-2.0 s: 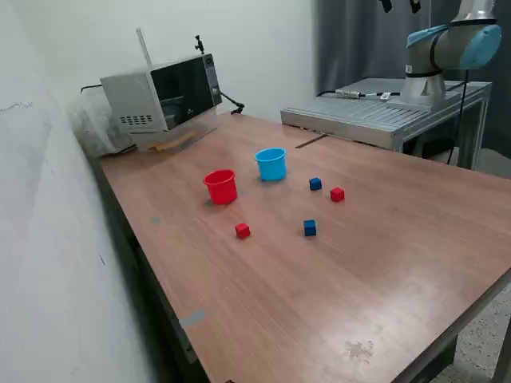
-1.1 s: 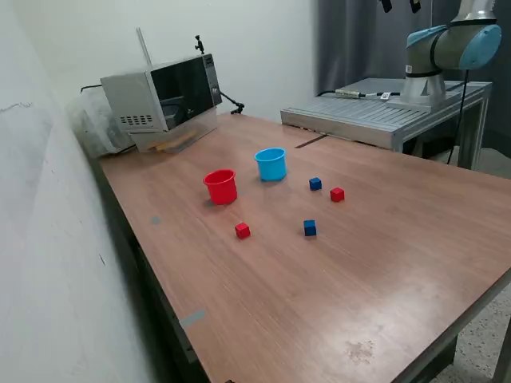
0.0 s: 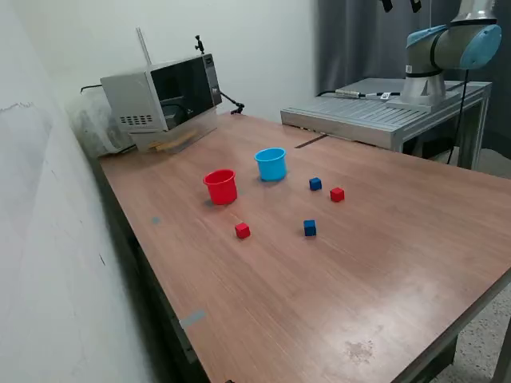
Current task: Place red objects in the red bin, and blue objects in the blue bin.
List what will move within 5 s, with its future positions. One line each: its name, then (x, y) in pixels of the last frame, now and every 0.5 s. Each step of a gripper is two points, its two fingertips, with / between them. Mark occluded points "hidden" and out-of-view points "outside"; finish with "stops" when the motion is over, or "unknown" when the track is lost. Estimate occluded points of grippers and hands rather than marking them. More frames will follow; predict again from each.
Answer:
gripper: (390, 10)/(417, 10) (382, 13)/(409, 12) (363, 8)/(391, 6) (348, 27)/(379, 25) (345, 67)/(384, 65) (329, 130)/(367, 135) (297, 153)/(330, 160) (274, 175)/(303, 184) (268, 196)/(295, 207) (253, 203)/(277, 215) (239, 208)/(260, 221)

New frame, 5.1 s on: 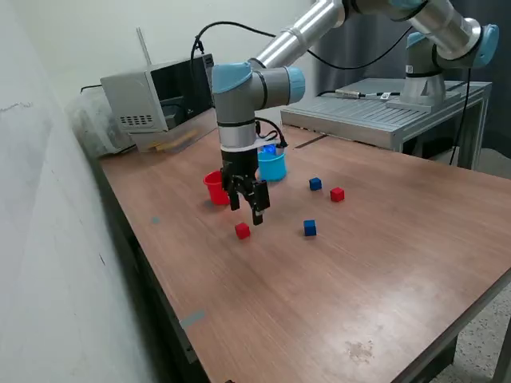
red cube: (243, 231) (243, 231) (243, 231) (243, 231) (243, 231) (242, 230) (242, 227) (239, 219) (231, 190) (222, 162) (217, 151)
gripper: (237, 209)/(259, 222) (236, 216)/(258, 230) (237, 218)/(258, 232) (236, 221)/(256, 236) (235, 222)/(256, 236) (236, 222)/(257, 236) (247, 233)/(247, 233) (243, 219)/(243, 219) (233, 165)/(233, 165) (222, 144)/(222, 144) (220, 154)/(220, 154)

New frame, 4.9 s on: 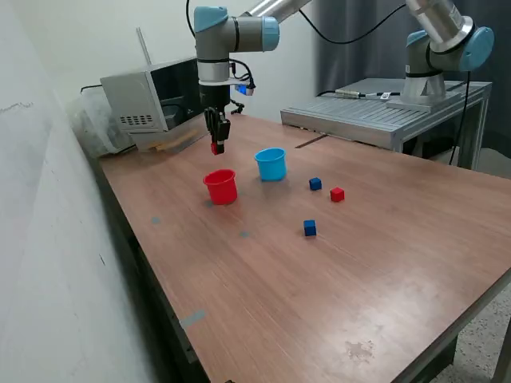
red cube: (217, 148) (217, 159) (215, 162) hidden hidden hidden hidden hidden hidden hidden hidden
gripper: (219, 150)/(219, 150) (220, 161)/(220, 161) (217, 164)/(217, 164) (213, 159)/(219, 166) (221, 154)/(231, 165) (258, 124)/(274, 133) (305, 105)/(329, 109) (337, 114)/(369, 118) (341, 147)/(372, 155) (344, 173)/(368, 187) (349, 191)/(375, 208)

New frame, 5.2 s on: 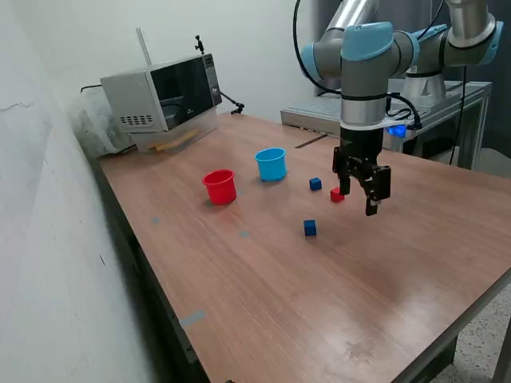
gripper: (347, 194)/(372, 212) (325, 195)/(342, 217) (315, 200)/(326, 223) (314, 205)/(324, 229) (312, 210)/(322, 235) (310, 214)/(320, 239) (309, 214)/(317, 240) (307, 213)/(314, 238) (310, 211)/(318, 235) (313, 211)/(321, 235) (319, 228)/(319, 228)

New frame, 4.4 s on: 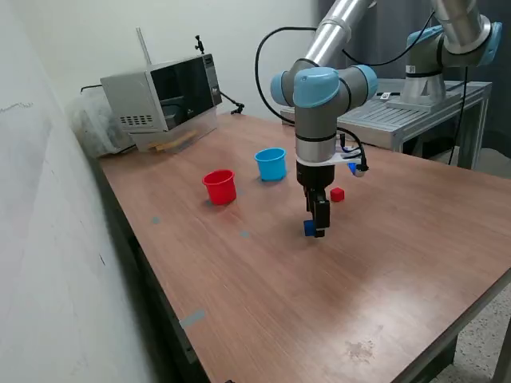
blue cube: (310, 228) (311, 227) (312, 226) (296, 203) (268, 164) (255, 146) (249, 134) (253, 127) (262, 126) (270, 130) (276, 135)
gripper: (313, 211)/(320, 235) (319, 228)/(319, 228) (321, 228)/(321, 228) (310, 201)/(310, 201) (275, 160)/(275, 160) (255, 145)/(255, 145) (252, 133)/(252, 133) (258, 125)/(258, 125) (268, 126)/(268, 126) (276, 130)/(276, 130) (282, 134)/(282, 134)

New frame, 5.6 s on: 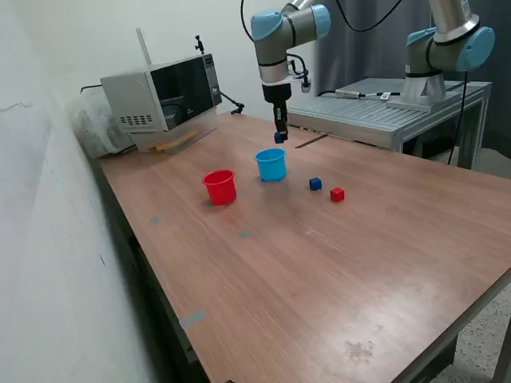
gripper: (285, 137)/(285, 137) (281, 139)/(281, 139) (277, 140)/(277, 140) (278, 141)/(278, 141) (275, 130)/(273, 145) (282, 116)/(289, 129) (312, 100)/(337, 105) (348, 105)/(382, 105) (363, 129)/(400, 129) (368, 149)/(403, 152) (385, 157)/(423, 162)

